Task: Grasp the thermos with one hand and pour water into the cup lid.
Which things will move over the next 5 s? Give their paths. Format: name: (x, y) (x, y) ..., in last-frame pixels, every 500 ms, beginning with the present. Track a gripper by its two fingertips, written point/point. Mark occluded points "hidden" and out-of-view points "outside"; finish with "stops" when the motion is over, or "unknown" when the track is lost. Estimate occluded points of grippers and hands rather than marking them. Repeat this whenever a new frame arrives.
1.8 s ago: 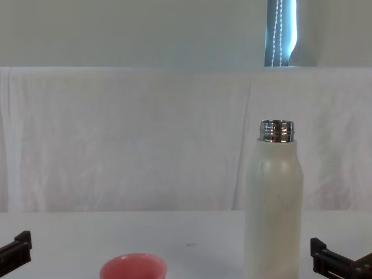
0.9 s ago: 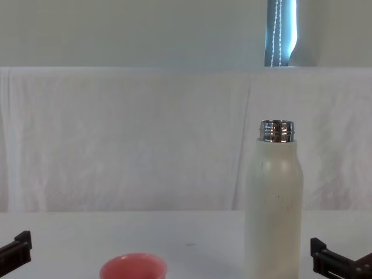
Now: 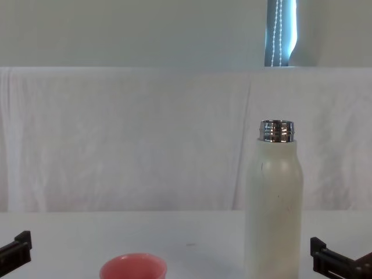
white thermos with steel neck: (274, 210) (274, 210) (274, 210) (274, 210) (274, 210) (273, 210) (269, 210) (266, 210) stops
robot's right gripper: (313, 233)/outside (290, 231)/(348, 223) (275, 230)/(330, 224) (266, 230)/(320, 223) (262, 212)/(314, 206) (254, 210)/(305, 204) (246, 212)/(296, 205) (239, 211)/(288, 205) (234, 212)/(283, 205) stops

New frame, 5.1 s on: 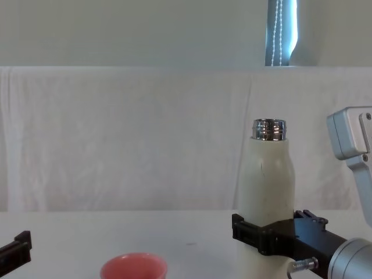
white thermos with steel neck: (266, 209) (270, 208) (274, 192) (274, 186) (274, 182) (271, 182) (262, 186) (253, 194) (245, 201) (242, 205) (239, 209)
robot's right gripper: (236, 211)/(282, 206) (240, 208)/(286, 201) (243, 188)/(288, 181) (242, 181)/(289, 172) (242, 180)/(289, 172) (239, 181)/(285, 170) (230, 193)/(276, 171) (223, 210)/(264, 174) (220, 219)/(256, 175) (221, 224)/(252, 175) (221, 232)/(245, 179)

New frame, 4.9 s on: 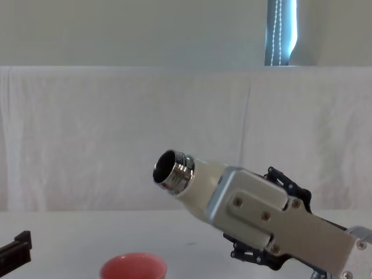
white thermos with steel neck: (239, 209) (237, 211) (236, 216) (236, 215) (236, 214) (236, 213) (234, 210) (236, 210) (237, 207) stops
robot's right gripper: (221, 231)/(246, 178) (222, 238)/(243, 183) (225, 244)/(240, 189) (228, 244)/(240, 189) (229, 245)/(237, 190) (226, 241)/(231, 186) (227, 236)/(231, 182) (231, 236)/(232, 182) (231, 233)/(232, 179) stops

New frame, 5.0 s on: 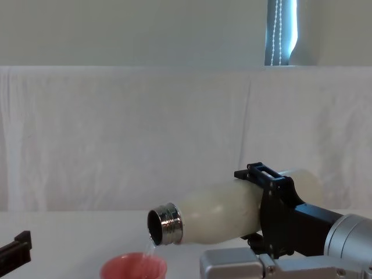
white thermos with steel neck: (238, 207) (238, 206) (238, 205) (239, 205) (240, 206) (239, 206) (240, 203) (241, 198) (244, 192) (251, 186) (259, 178)
robot's right gripper: (232, 233)/(233, 179) (233, 232)/(233, 178) (233, 231)/(233, 177) (233, 231)/(233, 177) (234, 232)/(234, 179) (234, 233)/(236, 179) (231, 232)/(234, 178) (230, 226)/(235, 170) (230, 216)/(246, 161) (234, 206)/(258, 154) (237, 198)/(268, 150)

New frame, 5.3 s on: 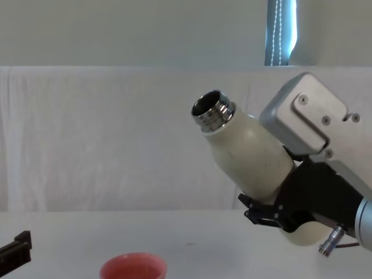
white thermos with steel neck: (264, 172) (269, 172) (272, 171) (274, 169) (276, 172) (279, 177) (282, 183) (285, 186) (287, 192) (285, 199) (283, 204)
robot's right gripper: (237, 192)/(273, 149) (238, 189)/(278, 154) (239, 183)/(282, 160) (240, 173)/(284, 160) (245, 169)/(288, 164) (246, 173)/(290, 166) (250, 182)/(293, 174) (252, 183)/(296, 175) (256, 189)/(299, 182) (254, 199)/(297, 190) (251, 207)/(293, 196)

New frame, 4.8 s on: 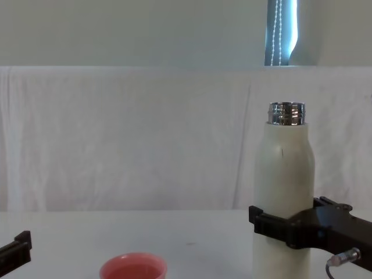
white thermos with steel neck: (284, 202) (282, 206) (281, 208) (280, 210) (280, 212) (284, 213) (289, 213) (294, 213) (288, 213) stops
robot's right gripper: (252, 204)/(295, 194) (250, 210)/(293, 199) (249, 215)/(292, 204) (249, 217)/(291, 205) (249, 220)/(291, 210) (251, 220)/(296, 210) (255, 221)/(300, 212) (261, 220)/(306, 211) (260, 224)/(306, 213) (271, 224)/(319, 215) (294, 229)/(344, 219)

